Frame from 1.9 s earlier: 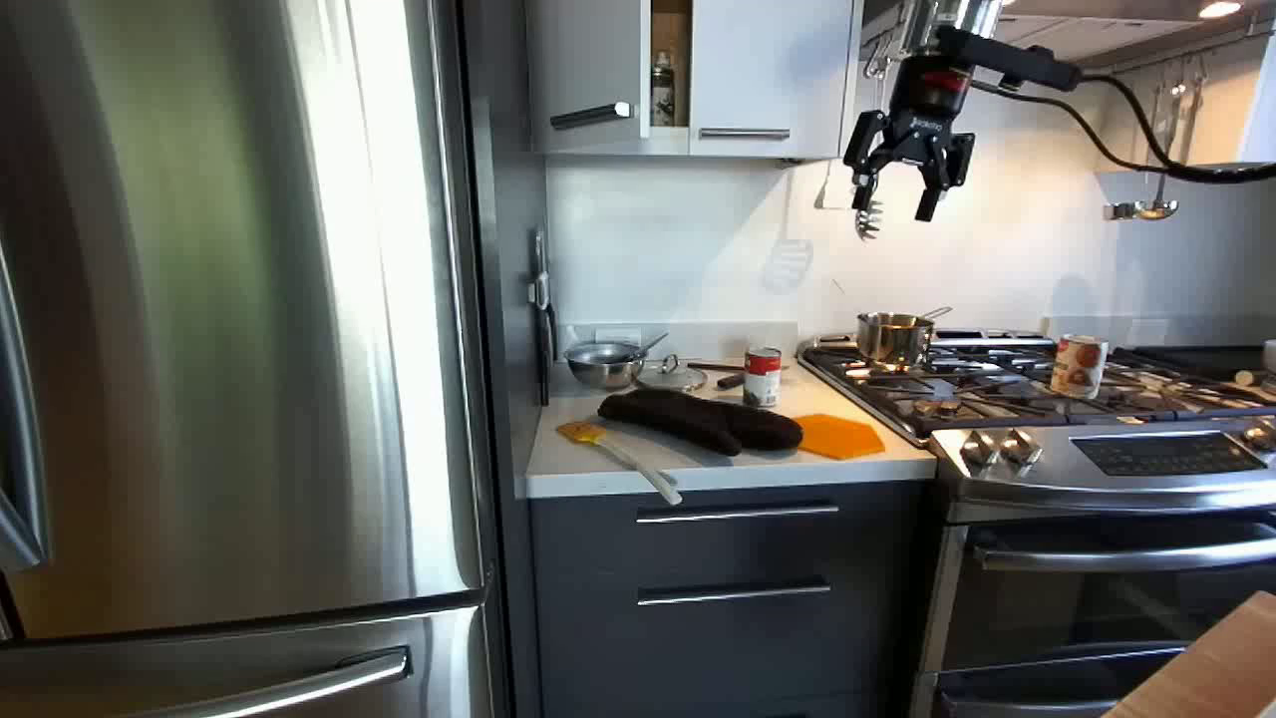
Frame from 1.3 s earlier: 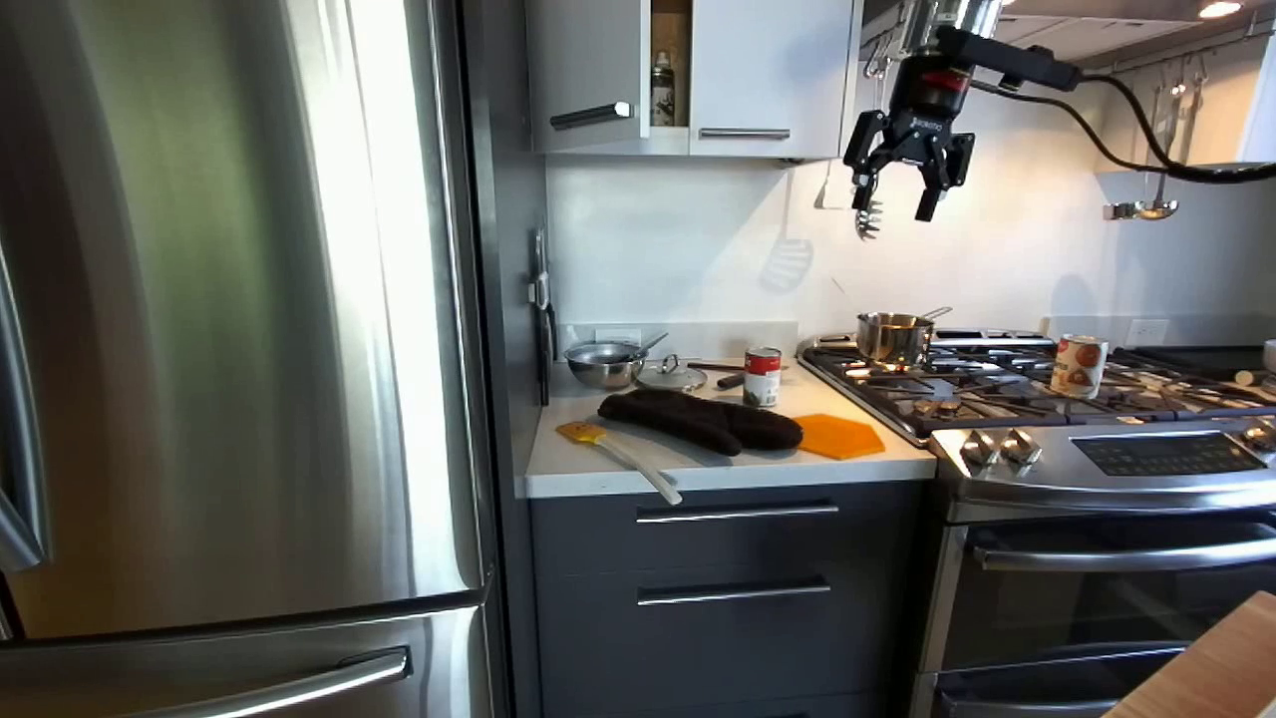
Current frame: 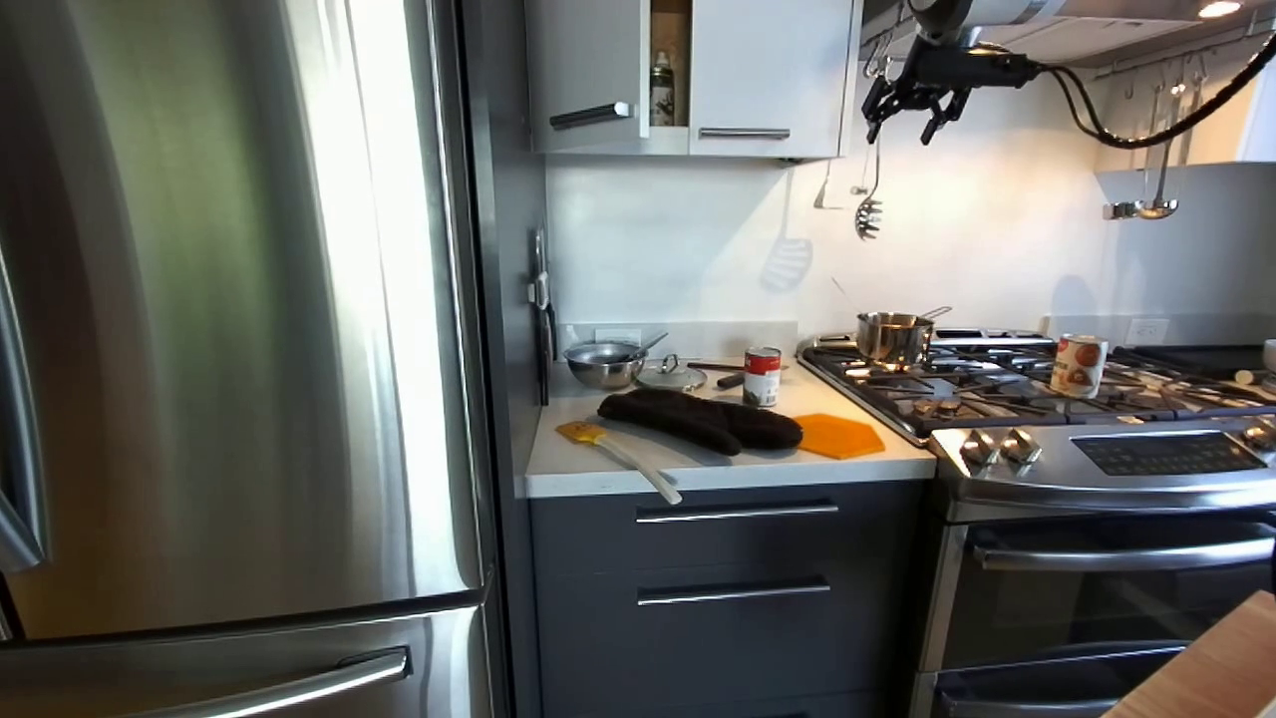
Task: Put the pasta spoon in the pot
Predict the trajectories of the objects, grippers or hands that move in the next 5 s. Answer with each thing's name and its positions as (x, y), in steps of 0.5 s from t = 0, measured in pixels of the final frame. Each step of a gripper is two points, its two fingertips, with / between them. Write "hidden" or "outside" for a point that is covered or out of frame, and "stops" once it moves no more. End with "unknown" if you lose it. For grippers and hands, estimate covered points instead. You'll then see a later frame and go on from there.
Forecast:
gripper: (921, 143)/(871, 143) (921, 136)/(873, 136) (920, 129)/(872, 129) (915, 119)/(870, 117) (897, 118)/(856, 116) (884, 118)/(864, 117) (877, 117)/(864, 116) (882, 118)/(862, 118) (885, 119)/(859, 119) stops

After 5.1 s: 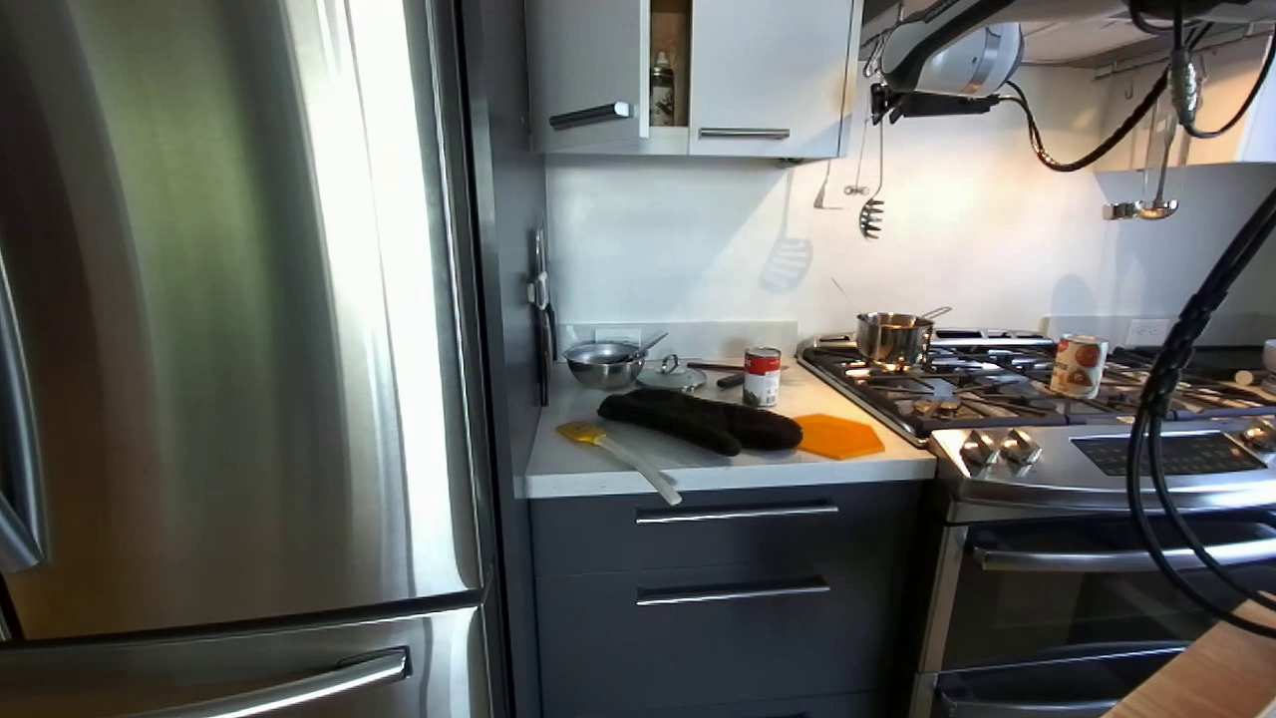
metal pasta spoon: (877, 158) (879, 158) (889, 153) (895, 140) (906, 140) (911, 140) (899, 150) (895, 146) (904, 146) stops
gripper: (890, 120)/(873, 122) (880, 123)/(878, 123) (892, 118)/(891, 118) (899, 104)/(898, 104) (906, 103)/(904, 103) (912, 104)/(910, 104) (898, 115)/(896, 116) (891, 112)/(890, 112) (901, 112)/(899, 113) stops

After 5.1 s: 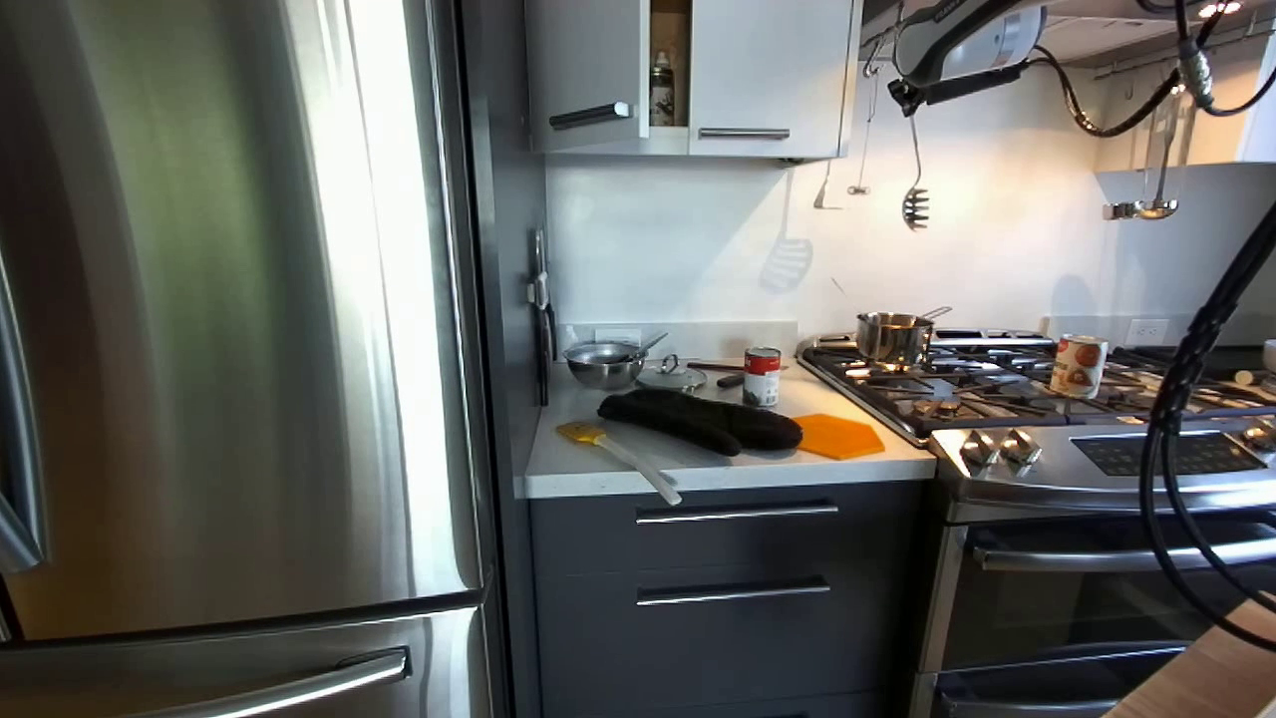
metal pasta spoon: (913, 146) (909, 137) (917, 134) (942, 138) (957, 173) (950, 188) (939, 200) (928, 214) (918, 228) (909, 242) (903, 251)
gripper: (907, 112)/(906, 113) (901, 106)/(900, 107) (911, 102)/(910, 102) (939, 103)/(937, 104) (951, 139)/(949, 139) (954, 182)/(952, 183) (936, 174)/(935, 175) (921, 185)/(920, 186) (906, 210)/(904, 211) (901, 223)/(900, 223) (897, 222)/(895, 222)

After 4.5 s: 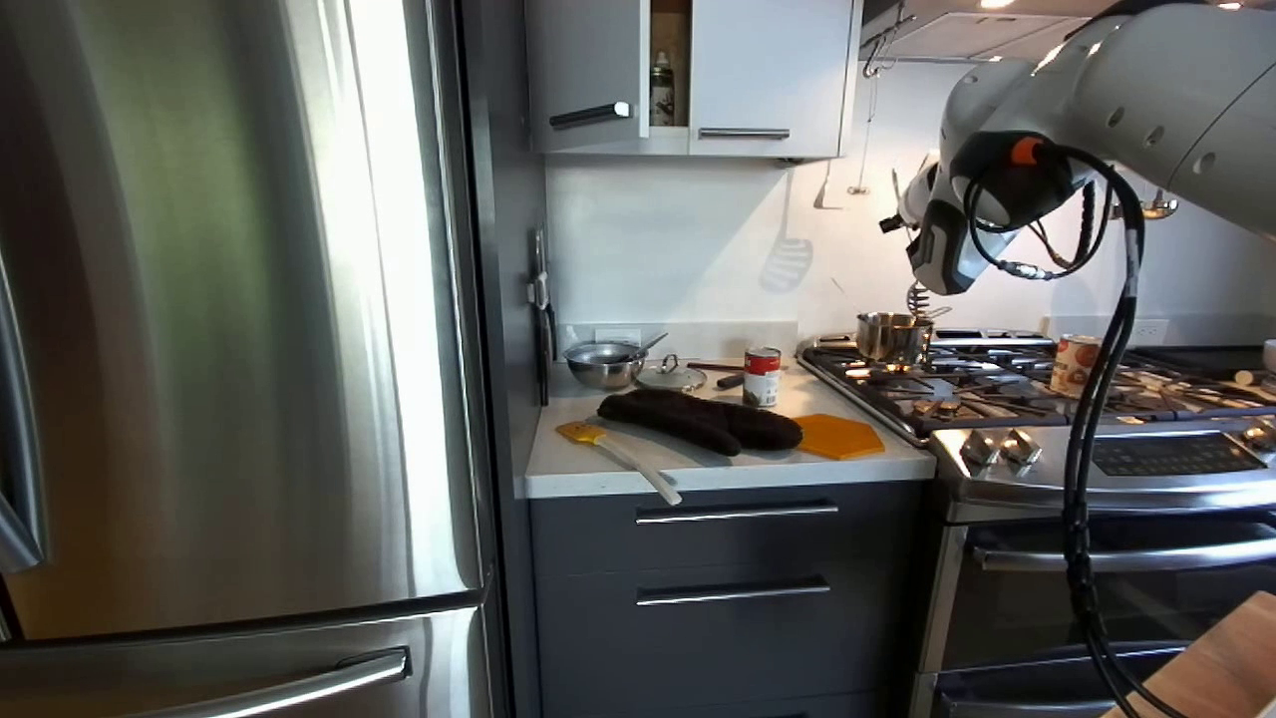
metal pasta spoon: (909, 241) (903, 250) (896, 262) (888, 278) (879, 295) (874, 303) (870, 307) (865, 313) (860, 318) stops
gripper: (902, 223)/(900, 223) (898, 221)/(896, 222) (884, 241)/(883, 242) (875, 261)/(874, 262) (869, 275)/(868, 276) (868, 277)/(861, 283) (878, 270)/(854, 292) (881, 274)/(853, 303) (880, 288)/(854, 317) (878, 298)/(854, 328) (875, 299)/(852, 329)

